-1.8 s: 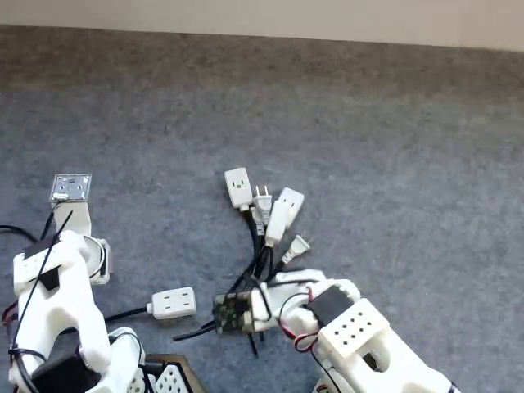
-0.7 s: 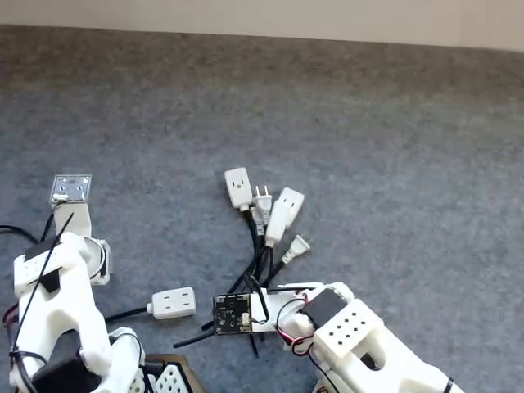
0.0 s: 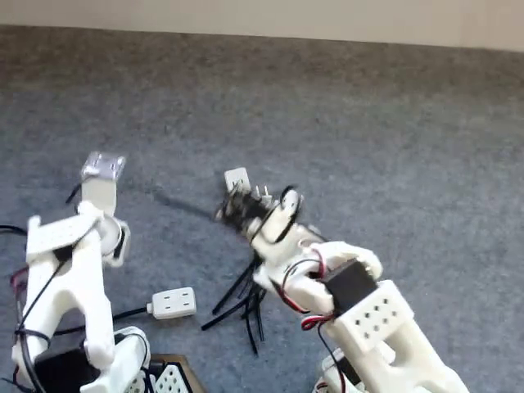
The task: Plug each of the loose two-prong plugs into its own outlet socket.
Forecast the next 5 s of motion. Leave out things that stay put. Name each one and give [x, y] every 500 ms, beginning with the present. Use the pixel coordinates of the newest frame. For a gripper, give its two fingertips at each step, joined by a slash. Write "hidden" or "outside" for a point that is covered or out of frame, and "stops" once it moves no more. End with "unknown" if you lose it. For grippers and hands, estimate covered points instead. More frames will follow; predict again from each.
white two-prong plug with black cord: [239, 232] [237, 210] [230, 214] [222, 218] [228, 224] [243, 235] hidden hidden hidden hidden hidden
left gripper: [97, 231]/[110, 235] [102, 182]/[138, 213] [126, 192]/[170, 226] [149, 203]/[202, 239] [160, 206]/[218, 240] [152, 205]/[213, 234] [110, 183]/[178, 211] outside outside outside outside
right gripper: [239, 241]/[248, 229] [229, 214]/[245, 205] [221, 217]/[237, 210] [214, 219]/[230, 214] [217, 224]/[231, 219] [230, 236]/[243, 230] [236, 244]/[249, 238] [235, 250]/[248, 246] [220, 264]/[233, 261] [207, 278]/[221, 274] [204, 284]/[218, 280]

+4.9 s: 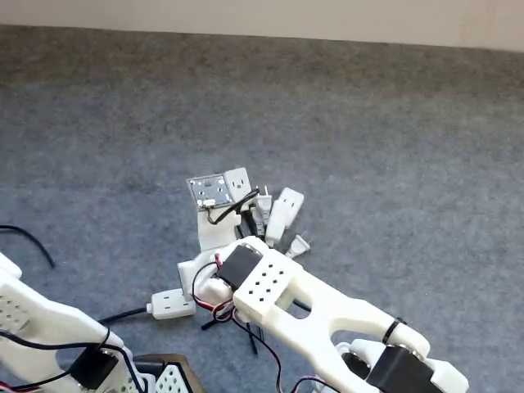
white two-outlet socket with black cord: [170, 304] [170, 305] [170, 306] [169, 307] [172, 308] [178, 319] [194, 330] [204, 324] stops
white two-prong plug with black cord: hidden hidden hidden hidden hidden [207, 275] [222, 273] [248, 256] [266, 262] [267, 267] [267, 267]
right gripper: [205, 285]/[219, 281] [201, 281]/[215, 277] [197, 280]/[211, 275] [194, 288]/[208, 282] [201, 285]/[215, 280] [202, 287]/[216, 281] [216, 283]/[230, 279] [242, 262]/[256, 260] [261, 269]/[275, 264] [263, 277]/[279, 269] [259, 279]/[278, 269]

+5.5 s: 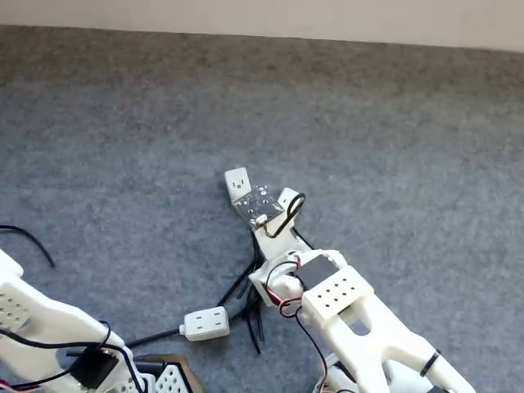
white two-prong plug with black cord: [267, 269] [267, 269] [267, 270] [267, 271] [265, 272] [268, 279] [270, 284] [271, 285] stops
right gripper: [259, 279]/[277, 269] [260, 279]/[276, 270] [260, 279]/[276, 271] [261, 278]/[275, 272] [260, 278]/[274, 272] [262, 286]/[276, 278] [264, 290]/[278, 283] [265, 291]/[279, 284] stops

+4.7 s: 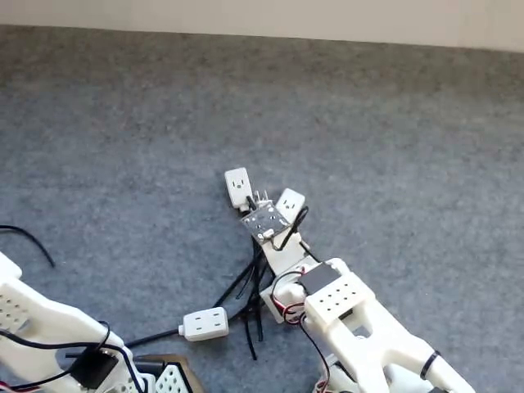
white two-prong plug with black cord: [273, 287] [273, 287] [246, 200] [244, 185] [245, 209] [233, 240] [250, 267] [255, 273] [246, 263] [229, 287] [225, 292]
left gripper: outside outside [0, 135]/[46, 154] [106, 157]/[182, 203] [156, 213]/[231, 259] [162, 210]/[233, 254] [144, 198]/[217, 234] [102, 176]/[182, 202] [0, 139]/[28, 153] outside outside
right gripper: [268, 292]/[282, 285] [268, 292]/[282, 285] [237, 204]/[253, 196] [235, 186]/[251, 182] [237, 208]/[251, 206] [224, 242]/[238, 236] [241, 272]/[255, 262] [247, 280]/[260, 269] [238, 269]/[252, 262] [222, 291]/[236, 286] [218, 297]/[232, 291]

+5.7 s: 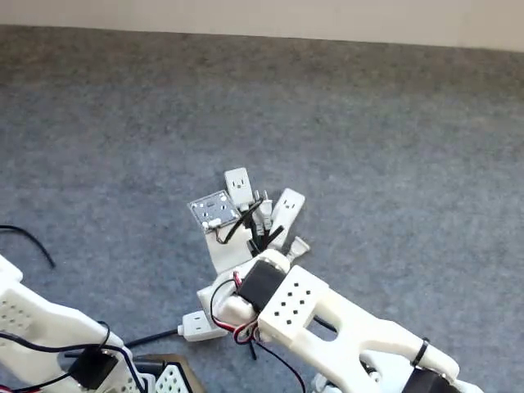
white two-outlet socket with black cord: [202, 325] [199, 329] [196, 332] [196, 334] [198, 327] [196, 313] [196, 313] [196, 313] [196, 313] hidden hidden
white two-prong plug with black cord: [219, 300] [215, 305] [210, 311] [205, 311] [202, 303] [204, 282] [204, 282] [204, 282] [204, 282] hidden hidden
left gripper: outside outside outside outside outside [40, 189]/[101, 215] [144, 209]/[184, 255] [155, 252]/[183, 296] [175, 289]/[194, 332] [117, 260]/[135, 292] [40, 214]/[58, 234]
right gripper: [213, 305]/[227, 298] [208, 310]/[222, 304] [203, 316]/[217, 309] [198, 316]/[213, 309] [203, 306]/[225, 292] [243, 275]/[277, 254] [347, 264]/[370, 259] [347, 271]/[367, 267] [346, 273]/[366, 268] stops

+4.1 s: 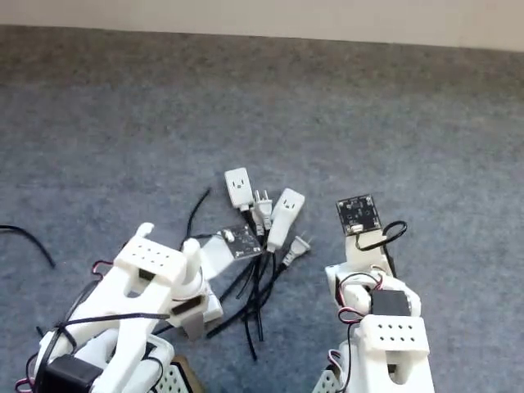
white two-outlet socket with black cord: [196, 313] hidden hidden hidden hidden hidden hidden [1, 201] stops
white two-prong plug with black cord: [204, 282] hidden hidden hidden [2, 200] [1, 202] hidden hidden hidden hidden hidden
white outlet socket with black cord: [278, 230] [278, 230] [278, 230] [278, 230] [278, 230] [278, 230] [278, 230] [279, 230] [279, 231] [276, 228] [261, 209]
left gripper: [178, 296]/[196, 339] [102, 251]/[120, 281] [25, 205]/[43, 223] outside outside outside outside [220, 157]/[262, 190] [246, 196]/[281, 227] [263, 225]/[291, 250] [249, 211]/[269, 225]

